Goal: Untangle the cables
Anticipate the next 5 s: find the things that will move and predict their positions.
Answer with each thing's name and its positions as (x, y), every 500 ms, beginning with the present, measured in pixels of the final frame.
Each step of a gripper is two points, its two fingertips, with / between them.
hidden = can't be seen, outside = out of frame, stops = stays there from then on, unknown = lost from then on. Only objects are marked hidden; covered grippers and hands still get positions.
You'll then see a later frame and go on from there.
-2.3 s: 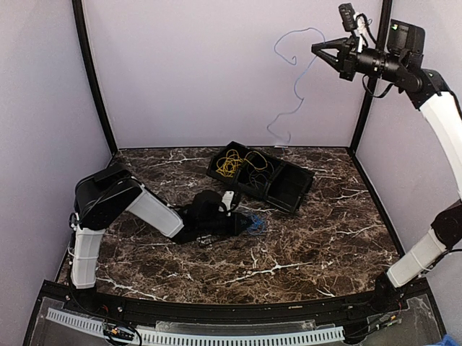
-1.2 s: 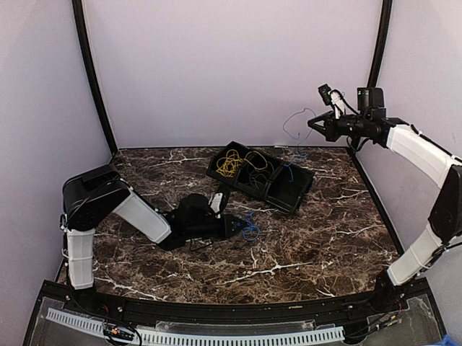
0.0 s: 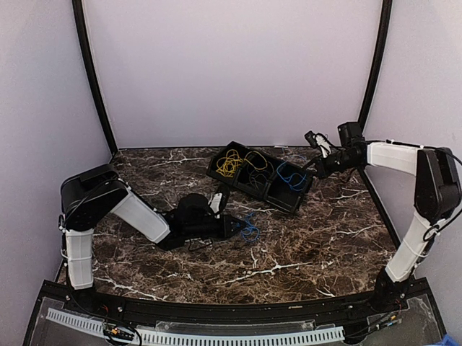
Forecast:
blue cable: (293, 174) (288, 178) (289, 179) (290, 180) (290, 183) (291, 188) hidden hidden (291, 189) stops
blue cable: (249, 227) (249, 227) (249, 227) (250, 227) (253, 226) (260, 222) (264, 219) (266, 218) (279, 191) (275, 191) (273, 197)
robot's left gripper: (245, 225)/(245, 225) (245, 225)/(245, 225) (246, 225)/(246, 225) (246, 225)/(247, 225) (248, 220)/(249, 220) (255, 215)/(255, 216) (261, 214)/(262, 214) (260, 215)/(260, 215) (256, 217)/(257, 218) (244, 220)/(250, 227) (247, 184)/(263, 204)
robot's right gripper: (302, 170)/(303, 170) (297, 176)/(298, 176) (306, 169)/(306, 169) (302, 176)/(302, 175) (296, 182)/(300, 179) (304, 166)/(312, 157) (273, 208)/(273, 192) (270, 198)/(270, 198) (289, 159)/(289, 158) (288, 158)/(288, 158) (281, 165)/(281, 165)

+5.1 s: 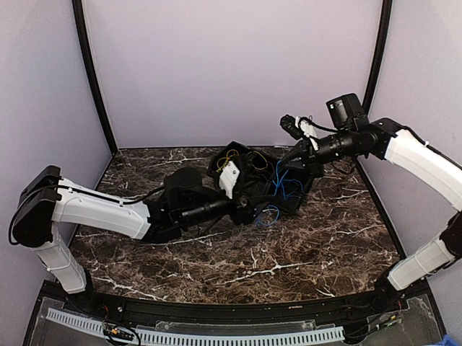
blue cable: (273, 198) (277, 194) (284, 189) (281, 181) (260, 176) (258, 188) (259, 215) (261, 218) (261, 218) (261, 216) (265, 196)
robot's left gripper: (258, 179)/(272, 197) (275, 197)/(281, 205) (283, 209)/(283, 210) (275, 228)/(276, 230) (255, 232)/(259, 237) (250, 220)/(256, 226) (227, 219)/(236, 226) (244, 238)/(250, 247) (233, 230)/(240, 238) (242, 231)/(245, 235) (238, 236)/(238, 236)
robot's right gripper: (280, 165)/(280, 165) (279, 163)/(279, 162) (280, 154)/(280, 153) (288, 110)/(288, 109) (281, 115)/(281, 114) (272, 152)/(272, 152) (271, 184)/(271, 184) (273, 184)/(273, 183) (273, 184)/(273, 184) (273, 184)/(273, 184) (289, 138)/(289, 137)

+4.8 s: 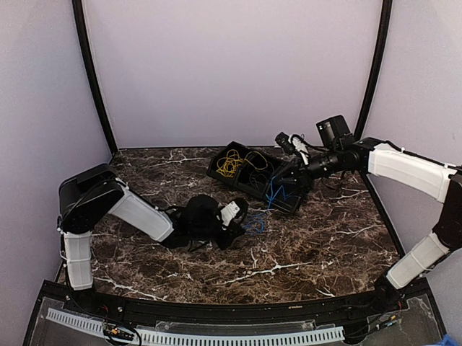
blue cable: (261, 213) (269, 175) (277, 170) (295, 160) (290, 173) (287, 183) (290, 185) (291, 185) (288, 191) (289, 188) (290, 186)
robot's left gripper: (244, 232)/(244, 232) (240, 229)/(240, 229) (233, 232)/(237, 236) (238, 218)/(243, 225) (237, 219)/(242, 226) (234, 223)/(239, 230) (234, 223)/(239, 230) (233, 224)/(238, 230) (228, 212)/(235, 217) (226, 174)/(237, 179) (213, 173)/(224, 176)
robot's right gripper: (275, 180)/(275, 180) (299, 118)/(299, 118) (307, 111)/(307, 111) (311, 104)/(311, 104) (304, 137)/(304, 136) (298, 173)/(298, 173) (306, 175)/(306, 175) (303, 167)/(304, 167) (293, 183)/(297, 179) (298, 168)/(307, 159) (301, 160)/(312, 150)

